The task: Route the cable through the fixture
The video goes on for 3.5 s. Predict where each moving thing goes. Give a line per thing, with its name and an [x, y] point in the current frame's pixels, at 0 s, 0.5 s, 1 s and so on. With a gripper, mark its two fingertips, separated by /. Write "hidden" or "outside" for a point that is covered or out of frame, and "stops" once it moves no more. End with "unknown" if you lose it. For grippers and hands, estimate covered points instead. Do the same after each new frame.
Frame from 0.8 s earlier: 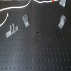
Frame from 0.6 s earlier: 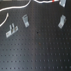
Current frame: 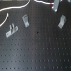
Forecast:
white cable with tape marks: [36, 1] [39, 0] [39, 0] [40, 0] [41, 0] [42, 1] stops
robot gripper: [69, 2]/[70, 1] [63, 9]/[64, 8] [62, 12]/[63, 11] [60, 15]/[61, 14] [60, 16]/[61, 15] [59, 17]/[60, 16] [57, 18]/[58, 17] [55, 19]/[56, 18]

